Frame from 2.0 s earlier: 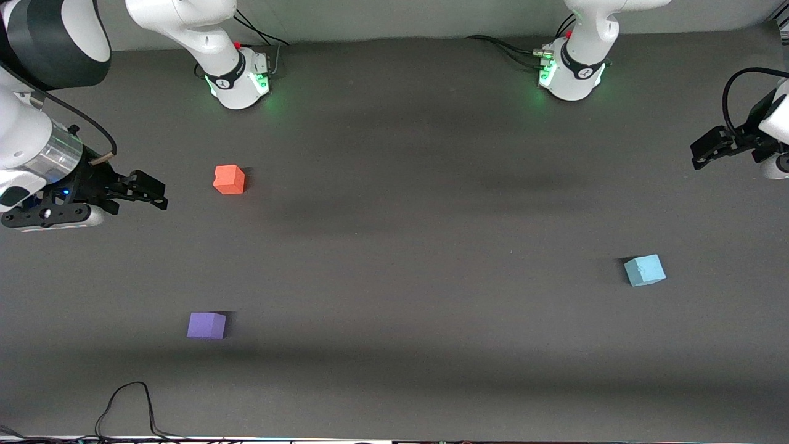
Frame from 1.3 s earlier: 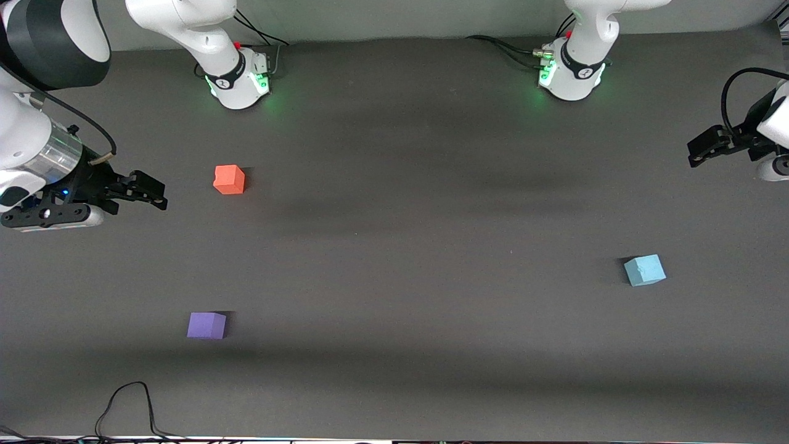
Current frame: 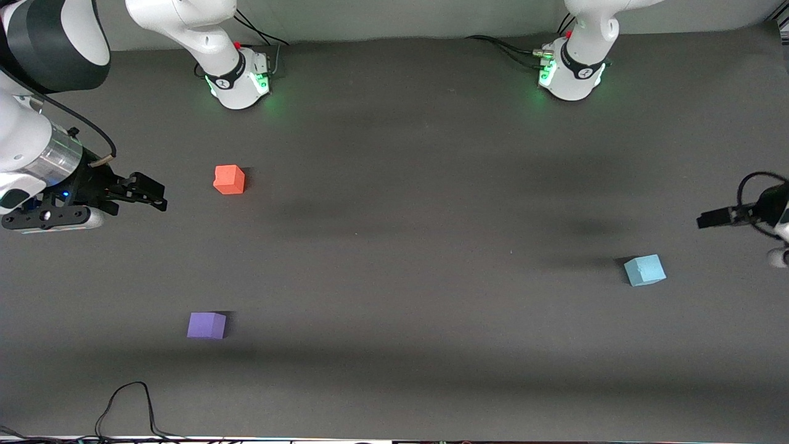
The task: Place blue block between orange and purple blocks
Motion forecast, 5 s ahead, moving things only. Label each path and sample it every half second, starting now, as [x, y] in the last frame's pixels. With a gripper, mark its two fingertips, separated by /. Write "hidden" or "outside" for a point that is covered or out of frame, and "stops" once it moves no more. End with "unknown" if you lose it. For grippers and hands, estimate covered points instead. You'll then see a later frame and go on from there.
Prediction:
light blue block: [645, 270] [645, 270] [645, 270] [645, 270] [642, 270] [670, 232] [681, 173] [562, 178] hidden hidden hidden
robot's left gripper: [702, 222]/[747, 218] [667, 257]/[707, 254] [635, 274]/[669, 271] [627, 274]/[660, 272] [632, 273]/[651, 271] [663, 234]/[684, 231] [674, 178]/[699, 174] [536, 189]/[559, 180] [400, 221]/[418, 210] [371, 239]/[387, 231] [365, 242]/[389, 232]

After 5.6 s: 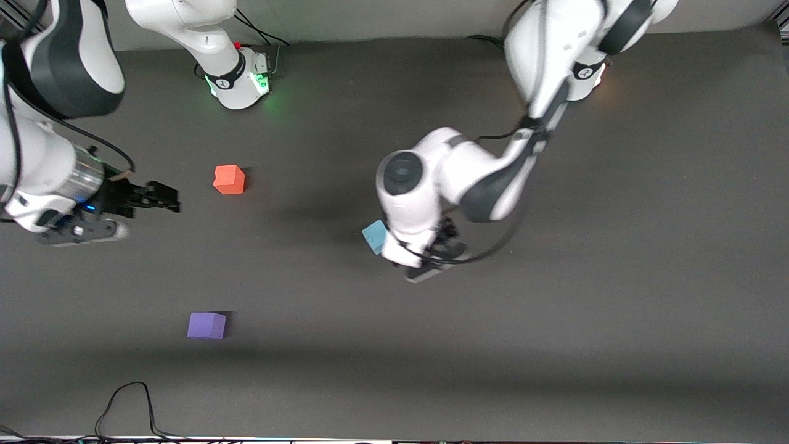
light blue block: [378, 237] [378, 237] [378, 237] [378, 237] [378, 237] [366, 238] [330, 240] [238, 240] [201, 239] [218, 243] [220, 246]
robot's left gripper: [409, 262]/[443, 245] [548, 268]/[590, 254] [635, 233]/[682, 222] [670, 199]/[719, 191] [666, 199]/[715, 192] [670, 200]/[719, 192] [668, 203]/[716, 195] [674, 203]/[724, 195] [665, 208]/[715, 201] stops
robot's right gripper: [136, 213]/[178, 208] [275, 240]/[310, 224] [347, 245]/[377, 227] [371, 245]/[400, 229] [366, 250]/[394, 234] [371, 246]/[389, 236] [325, 250]/[343, 243] [213, 245]/[233, 242] [193, 246]/[212, 245] [211, 248]/[228, 248] [211, 251]/[228, 251]

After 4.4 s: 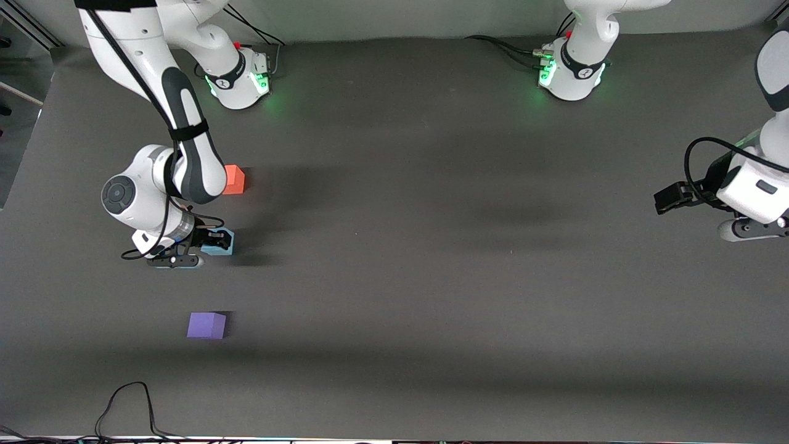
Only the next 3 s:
robot's left gripper: [661, 209]/[711, 203] [662, 211]/[712, 204] [663, 208]/[715, 202] [663, 207]/[715, 200] [663, 206]/[715, 200] [665, 206]/[717, 199] [677, 204]/[731, 196]
robot's right gripper: [209, 246]/[226, 246] [211, 251]/[228, 251] [205, 252]/[233, 252] [206, 253]/[236, 249] [180, 241]/[216, 236] [136, 204]/[176, 195] [107, 170]/[151, 161]

